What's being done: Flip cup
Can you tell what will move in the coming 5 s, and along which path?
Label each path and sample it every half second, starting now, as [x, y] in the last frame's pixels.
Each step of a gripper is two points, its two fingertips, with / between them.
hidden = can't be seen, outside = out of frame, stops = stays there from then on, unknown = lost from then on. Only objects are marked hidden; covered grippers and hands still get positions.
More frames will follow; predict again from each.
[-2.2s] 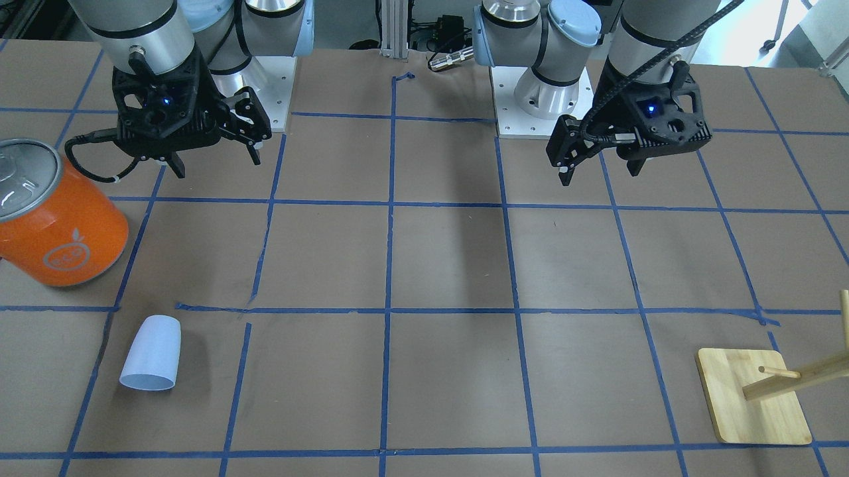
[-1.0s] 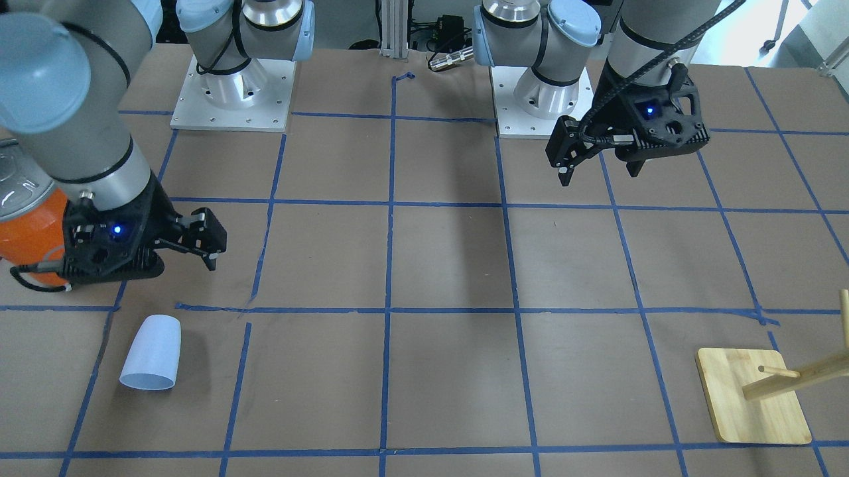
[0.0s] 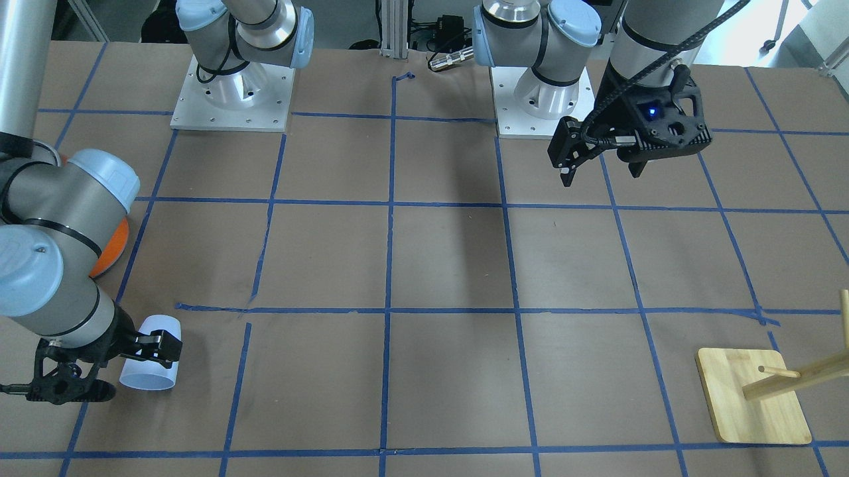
light blue cup: [151, 354] [151, 354] [151, 354] [152, 356] [193, 350] [286, 336] [349, 321] [402, 306] [411, 309] [414, 312] [417, 314]
robot's left gripper: [629, 175]/[568, 183] [634, 175]/[572, 183] [636, 174]/[574, 182] [636, 174]/[574, 183] [635, 175]/[574, 184] [635, 177]/[573, 185] [642, 178]/[580, 187] [663, 182]/[603, 194] stops
robot's right gripper: [167, 363]/[107, 362] [172, 375]/[114, 374] [180, 377]/[125, 376] [185, 371]/[132, 371] [180, 373]/[130, 380] [300, 338]/[256, 365] [410, 293]/[391, 328] [427, 286]/[425, 323] [428, 292]/[429, 328] [423, 283]/[422, 326] [365, 252]/[349, 302]

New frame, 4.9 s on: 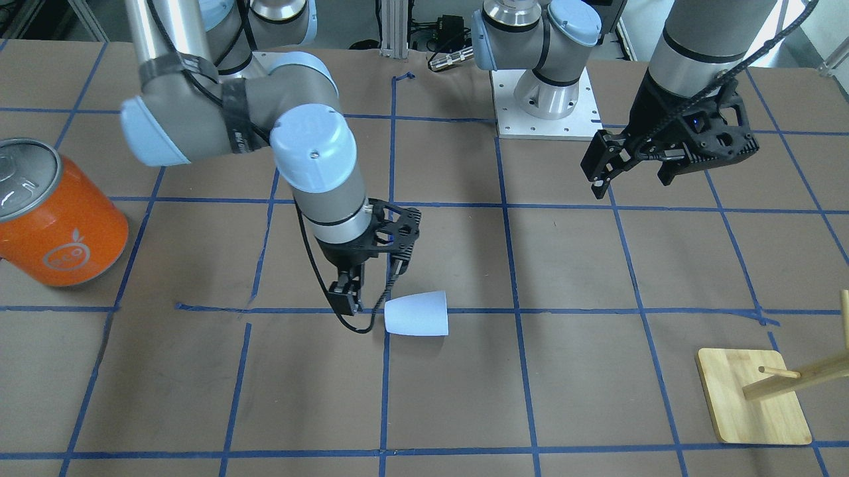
light blue cup: [417, 314] [417, 314] [417, 314] [417, 314] [417, 314] [417, 314] [419, 315] [433, 320] [485, 346] [533, 367] [567, 373]
robot's left gripper: [659, 183]/[599, 194] [633, 197]/[577, 207] [561, 260]/[513, 261] [498, 289]/[454, 286] [462, 305]/[419, 299] [450, 320]/[408, 314] [437, 320]/[402, 317] [426, 329]/[411, 329] [443, 349]/[439, 350] [519, 381]/[515, 380] [586, 394]/[581, 394]
robot's right gripper: [375, 258]/[361, 307] [291, 192]/[251, 238] [245, 150]/[174, 169] [224, 149]/[147, 155] stops

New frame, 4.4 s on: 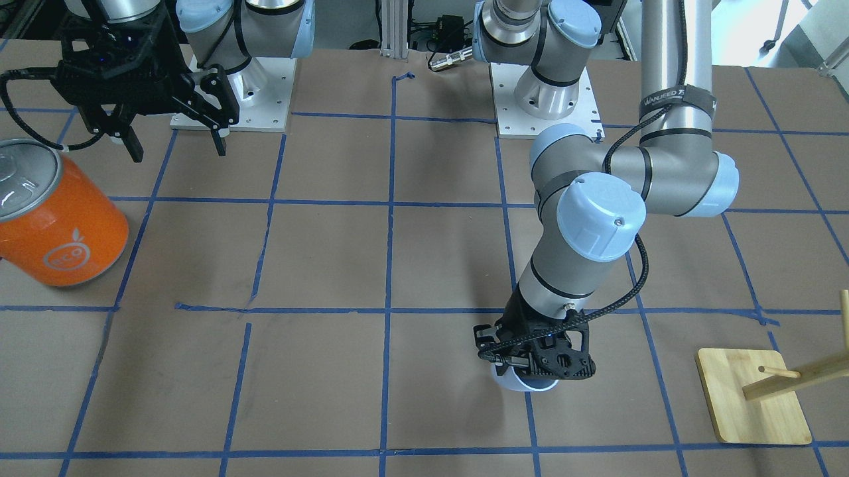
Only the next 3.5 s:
light blue cup: [525, 366] [560, 372] [594, 377] [611, 381] stops
robot's left gripper: [500, 374]/[495, 374] [580, 397]/[576, 396] [592, 389]/[588, 389] [597, 388]/[581, 386] [623, 371]/[568, 363] [647, 298]/[584, 292] [645, 202]/[581, 200] [609, 185]/[544, 181]

